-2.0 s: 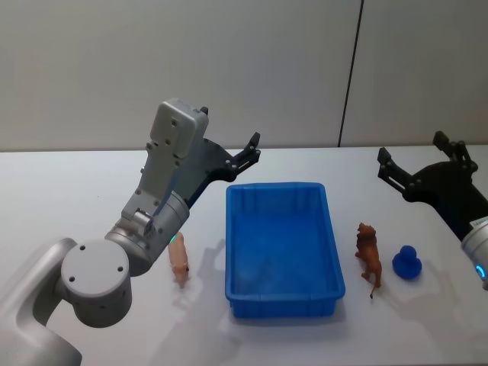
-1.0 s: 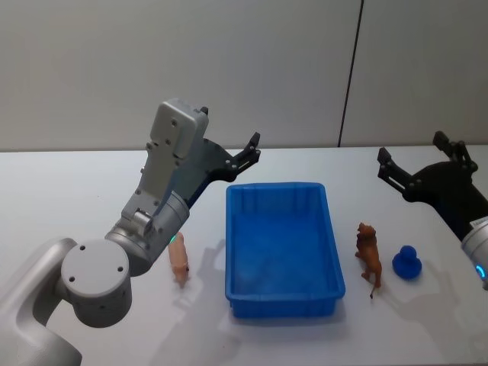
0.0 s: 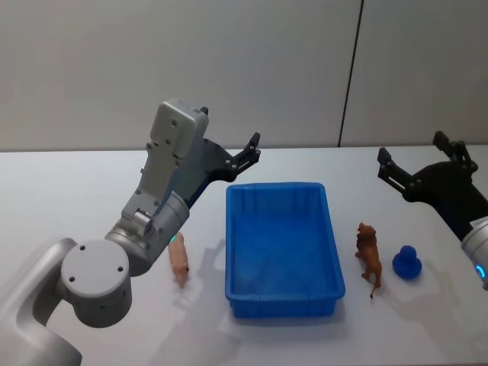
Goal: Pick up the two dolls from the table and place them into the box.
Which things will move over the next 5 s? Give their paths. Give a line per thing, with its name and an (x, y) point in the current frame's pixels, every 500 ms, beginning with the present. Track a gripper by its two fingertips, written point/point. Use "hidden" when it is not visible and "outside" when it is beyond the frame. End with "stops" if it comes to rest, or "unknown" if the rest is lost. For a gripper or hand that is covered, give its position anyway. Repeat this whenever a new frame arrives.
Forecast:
pink toy pig: (178, 258) (178, 258) (178, 258) (178, 258) (178, 258) (178, 258) (178, 258) (178, 258) (178, 257) (175, 256) (171, 241)
robot's left gripper: (203, 111)/(252, 136) (203, 111)/(252, 136) (195, 118)/(243, 139) (169, 140)/(215, 153) (150, 172)/(194, 178) (146, 200)/(189, 203) (149, 221)/(191, 223) (154, 233)/(196, 235) (164, 243)/(190, 245) (166, 247)/(182, 249) (165, 233)/(180, 238)

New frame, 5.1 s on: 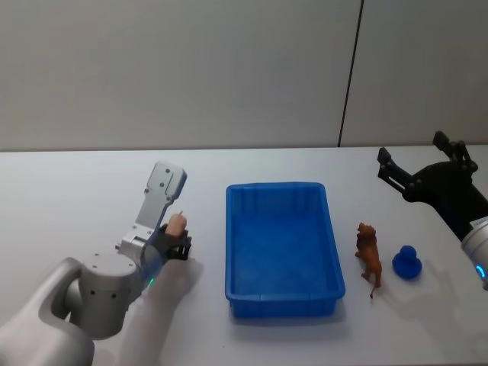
pink toy pig: (170, 238) (181, 207) (209, 180) (249, 207) (284, 242) stops
robot's left gripper: (166, 227)/(181, 232) (180, 195)/(195, 203) (211, 167)/(226, 176) (248, 152)/(265, 167) (271, 146)/(301, 177) (255, 138)/(288, 170) (218, 129)/(255, 158) (193, 124)/(233, 152) (186, 123)/(227, 150) stops
robot's right gripper: (384, 154)/(437, 138) (385, 154)/(437, 138) (385, 154)/(437, 138) (385, 154)/(437, 138) (385, 154)/(437, 138) (385, 154)/(437, 138) (388, 157)/(440, 141) (392, 176)/(443, 164) (377, 207)/(426, 195) (370, 233)/(418, 222) (370, 249)/(417, 239)

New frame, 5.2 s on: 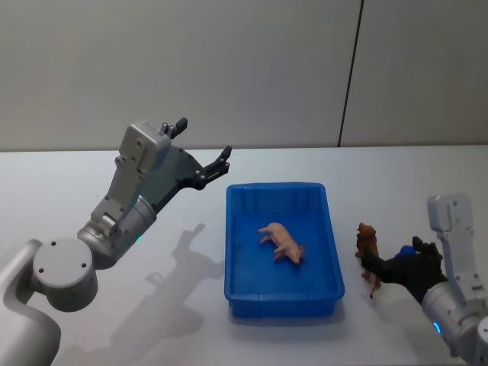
brown toy lion: (368, 254) (368, 254) (368, 254) (366, 250) (362, 239) (349, 207) (288, 223) (267, 232) (265, 232) stops
robot's right gripper: (368, 250)/(414, 242) (359, 254)/(403, 247) (353, 257)/(389, 251) (361, 265)/(377, 262) (360, 255)/(373, 252) (345, 219)/(359, 215) (310, 184)/(333, 174) (280, 172)/(322, 149) (311, 168)/(357, 149) (369, 194)/(418, 182) (402, 219)/(451, 211)

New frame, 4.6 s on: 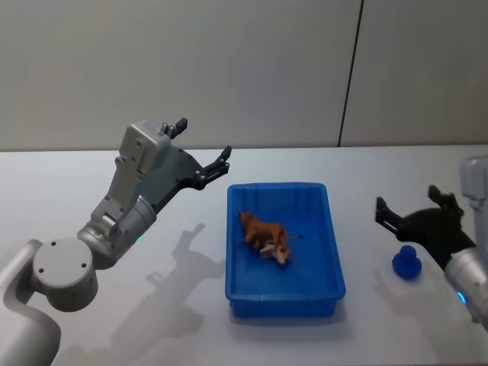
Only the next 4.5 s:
blue rubber duck: (407, 263) (407, 263) (407, 263) (407, 263) (407, 263) (403, 260) (391, 239) (361, 199) (315, 172) (281, 233)
robot's right gripper: (381, 203)/(430, 191) (406, 225)/(454, 218) (403, 240)/(449, 236) (394, 249)/(438, 246) (393, 251)/(422, 249) (396, 249)/(408, 249) (389, 232)/(397, 231) (359, 191)/(365, 190) (315, 165)/(319, 163) (281, 177)/(296, 169)

